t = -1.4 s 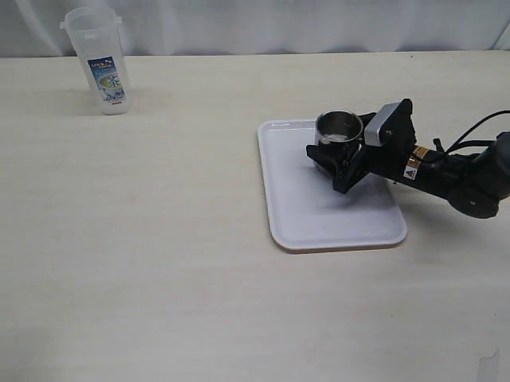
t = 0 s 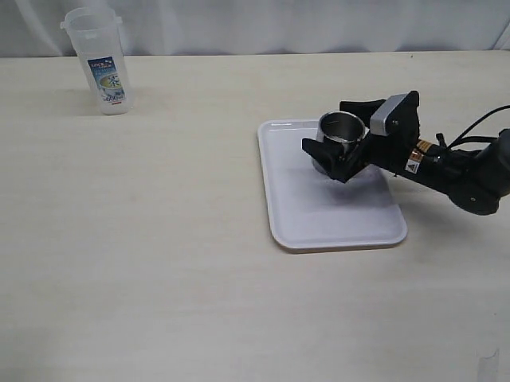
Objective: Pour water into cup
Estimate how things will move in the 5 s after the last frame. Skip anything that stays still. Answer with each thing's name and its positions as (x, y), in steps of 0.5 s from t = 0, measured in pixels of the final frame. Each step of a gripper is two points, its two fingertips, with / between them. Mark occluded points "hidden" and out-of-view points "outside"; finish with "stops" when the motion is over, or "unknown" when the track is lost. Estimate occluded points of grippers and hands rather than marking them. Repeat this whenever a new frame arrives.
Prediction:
robot's right gripper: (302, 143)/(337, 108) (328, 51)/(378, 19) outside outside stops

